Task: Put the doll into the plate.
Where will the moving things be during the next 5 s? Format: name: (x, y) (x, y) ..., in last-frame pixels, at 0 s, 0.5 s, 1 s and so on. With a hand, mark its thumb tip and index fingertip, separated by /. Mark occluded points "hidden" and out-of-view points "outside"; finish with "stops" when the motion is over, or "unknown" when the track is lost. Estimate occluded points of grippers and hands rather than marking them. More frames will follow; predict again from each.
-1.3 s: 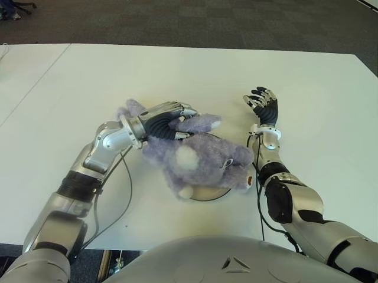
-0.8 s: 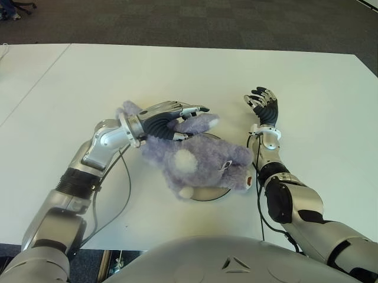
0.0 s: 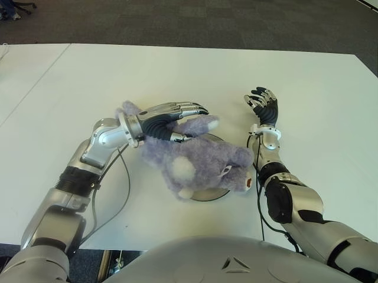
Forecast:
left robot hand: (191, 137)/(209, 113) (190, 137)/(206, 110) (188, 135)/(203, 105) (171, 124)/(181, 87) (149, 111)/(152, 64) (131, 99)/(126, 50) (120, 93)/(107, 53) (110, 86)/(87, 55) (123, 89)/(99, 67) (143, 96)/(121, 82) (145, 97)/(123, 83)

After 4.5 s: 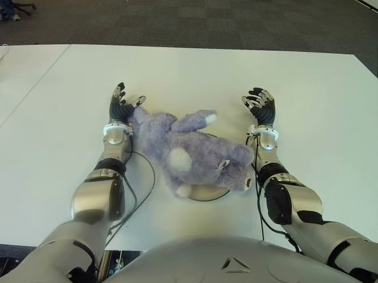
purple plush bunny doll: (188, 153) (189, 152) (189, 152) (190, 152) (192, 152) (195, 153) stops
left robot hand: (145, 97)/(123, 83) (145, 97)/(123, 83) (145, 97)/(123, 83) (145, 97)/(123, 83) (151, 96)/(132, 83) (158, 95)/(140, 84) (164, 94)/(149, 84) stops

